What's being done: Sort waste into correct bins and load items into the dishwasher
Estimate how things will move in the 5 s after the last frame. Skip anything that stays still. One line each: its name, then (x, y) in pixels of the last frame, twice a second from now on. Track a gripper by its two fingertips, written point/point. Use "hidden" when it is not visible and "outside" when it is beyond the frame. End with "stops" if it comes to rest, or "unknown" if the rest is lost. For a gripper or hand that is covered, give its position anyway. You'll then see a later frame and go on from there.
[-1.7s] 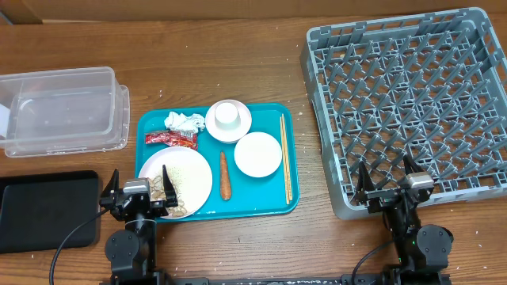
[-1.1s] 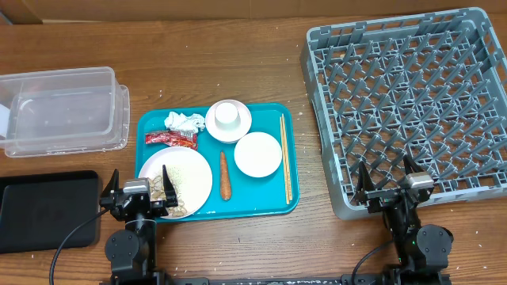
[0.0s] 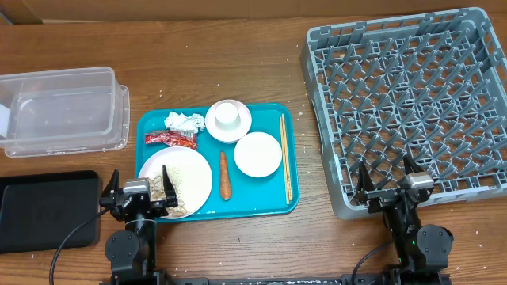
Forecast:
rice and peanut scraps: (169, 191) (169, 191) (169, 191) (169, 191) (169, 191) (169, 191) (170, 192) (173, 193) (177, 193) (179, 193) (181, 193)
robot's left gripper: (119, 171)/(163, 167) (119, 171)/(163, 167) (119, 171)/(163, 167) (119, 171)/(163, 167) (119, 170)/(164, 167) (146, 159)/(188, 167) (147, 155)/(191, 168) (155, 133)/(193, 135) (175, 165)/(215, 155) (184, 163)/(224, 157) (188, 169)/(216, 167)

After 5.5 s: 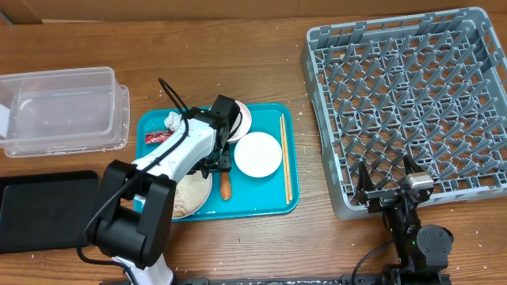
large white plate: (175, 183) (175, 183) (175, 183) (172, 178) (160, 174) (148, 170) (128, 167) (96, 167) (63, 167) (43, 172) (34, 176)
rice and peanut scraps: (181, 193) (181, 193) (181, 193) (178, 187) (165, 182) (152, 176) (132, 173) (102, 174) (73, 174) (57, 181) (51, 190)
robot's left gripper: (195, 169)/(218, 167) (198, 168)/(216, 166) (206, 170)/(218, 169) (209, 173)/(209, 173) (205, 175)/(205, 175) (191, 174)/(191, 174) (162, 156)/(162, 156) (127, 145)/(127, 145) (96, 139)/(96, 139) (65, 141)/(65, 141) (54, 149)/(54, 148)

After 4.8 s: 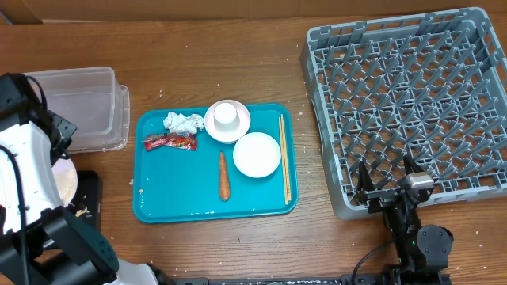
large white plate: (33, 176) (35, 177) (37, 178) (39, 178) (43, 176) (34, 181) (40, 177) (45, 174) (59, 171) (150, 171) (162, 177)
rice and peanut scraps: (50, 187) (52, 194) (55, 202) (57, 208) (59, 210) stops
robot's left gripper: (57, 147)/(57, 147) (55, 146)/(55, 146) (52, 148)/(52, 148) (41, 149)/(41, 149) (31, 152)/(31, 152) (12, 157)/(12, 157) (17, 152)/(17, 152) (22, 156)/(22, 156) (47, 149)/(47, 148) (174, 149)/(174, 149) (199, 164)/(199, 164)

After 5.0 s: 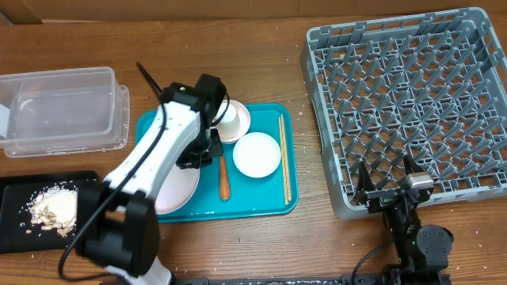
orange carrot: (225, 177) (225, 177) (225, 177) (225, 177) (225, 177) (225, 177) (224, 178) (201, 153) (124, 144) (66, 162) (49, 193)
robot's left gripper: (199, 164)/(199, 164) (197, 170)/(203, 168) (195, 170)/(203, 169) (208, 169)/(232, 165) (215, 177)/(233, 174) (221, 178)/(235, 176) (225, 180)/(228, 180) (206, 154)/(210, 153) (119, 145)/(123, 142) (51, 169)/(53, 165) (44, 203)/(46, 199)

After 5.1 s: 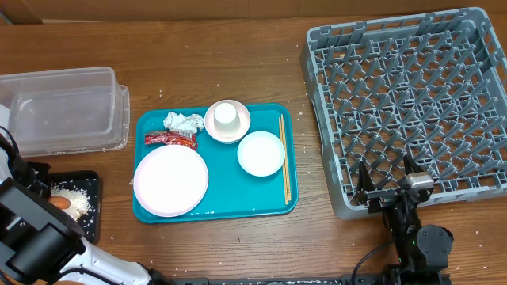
orange carrot: (46, 199) (58, 205) stops
robot's left gripper: (45, 204)/(47, 200) (48, 210)/(53, 200) (51, 186)/(56, 174) (107, 130)/(133, 105) (197, 105)/(231, 101) (210, 100)/(250, 101) (195, 103)/(235, 101) (166, 112)/(201, 97) (176, 125)/(192, 113) (181, 132)/(193, 122) (184, 136)/(190, 131)

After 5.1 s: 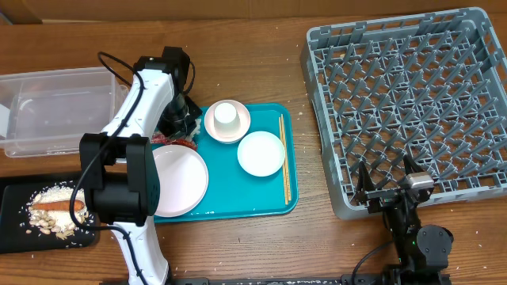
crumpled white napkin: (183, 127) (176, 118) (162, 99) hidden (81, 110) stops
red wrapper: (171, 141) (161, 132) (143, 113) hidden (62, 127) stops
robot's left gripper: (185, 136)/(186, 136) (176, 126)/(176, 126) (153, 99)/(153, 99) (66, 71)/(66, 71) (46, 105)/(74, 71) (68, 106)/(96, 68) (78, 114)/(106, 77) stops
robot's right gripper: (362, 162)/(404, 156) (362, 162)/(404, 156) (362, 162)/(404, 156) (362, 162)/(404, 156) (362, 162)/(404, 156) (362, 162)/(404, 156) (362, 162)/(404, 156) (364, 160)/(407, 153) (330, 197)/(362, 161) (333, 196)/(362, 161) (345, 177)/(375, 145)

